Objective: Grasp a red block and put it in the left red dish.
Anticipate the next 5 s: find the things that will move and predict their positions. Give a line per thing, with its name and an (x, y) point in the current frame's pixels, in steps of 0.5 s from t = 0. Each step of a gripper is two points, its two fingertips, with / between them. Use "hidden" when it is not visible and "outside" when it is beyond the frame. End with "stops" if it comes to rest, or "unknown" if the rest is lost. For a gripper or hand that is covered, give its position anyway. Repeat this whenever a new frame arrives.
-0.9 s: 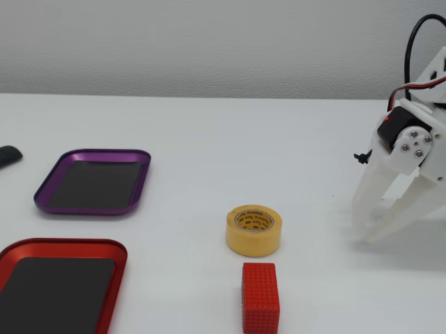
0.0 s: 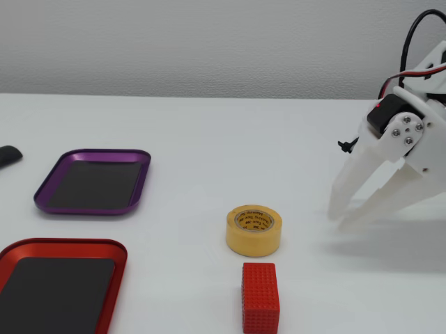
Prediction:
red block: (261, 299) (261, 299) (261, 299) (261, 299) (247, 291) (177, 252) (107, 213) (33, 183) (33, 275) (39, 300) (16, 313)
white robot gripper: (332, 219)/(340, 230) (305, 141)/(332, 161) (272, 285)/(346, 273) (215, 284)/(288, 289) (205, 289)/(276, 292) (137, 248)/(207, 256) (68, 206)/(138, 220) (0, 173)/(64, 196) (1, 267)/(61, 278) (7, 297)/(66, 301) (2, 240)/(39, 274)

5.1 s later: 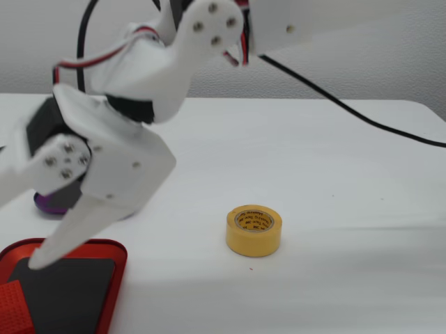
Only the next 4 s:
white robot gripper: (0, 225)/(32, 266) (7, 49)/(86, 85) (118, 118)/(204, 130) (203, 143)/(272, 163) (281, 158)/(328, 194) (319, 210)/(361, 233) (351, 228)/(367, 241) (358, 230)/(367, 241) (358, 230)/(367, 241)

